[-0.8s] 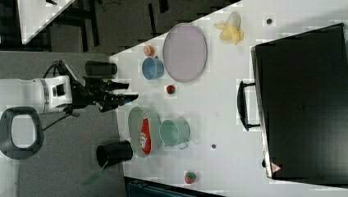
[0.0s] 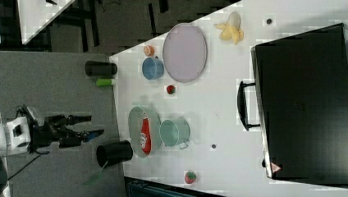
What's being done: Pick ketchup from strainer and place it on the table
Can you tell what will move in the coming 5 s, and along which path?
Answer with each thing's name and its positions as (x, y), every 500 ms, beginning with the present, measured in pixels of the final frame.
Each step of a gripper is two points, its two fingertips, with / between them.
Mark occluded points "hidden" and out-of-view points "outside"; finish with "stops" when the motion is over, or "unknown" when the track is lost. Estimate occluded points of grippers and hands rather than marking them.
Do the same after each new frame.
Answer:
red ketchup bottle: (145, 134) (145, 134) (145, 134) (145, 134) (145, 134) (145, 131) (141, 127) (124, 119) (107, 111) (107, 104) (139, 96)
black robot gripper: (104, 131)/(91, 118) (110, 138)/(99, 133) (119, 139)/(109, 138) (132, 139)/(122, 139) (151, 142)/(143, 141) (150, 139)/(144, 138) (145, 135)/(141, 134) (129, 129)/(125, 128) (113, 123)/(109, 121) (114, 116)/(109, 114) (145, 109)/(140, 108)

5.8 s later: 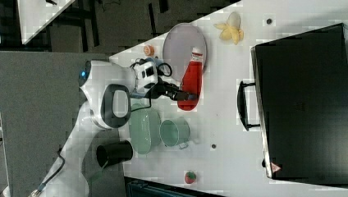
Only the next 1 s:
red ketchup bottle: (191, 82) (197, 93) (209, 97)
black robot gripper: (197, 97)/(192, 96) (203, 107)/(198, 105) (212, 109)/(204, 105)

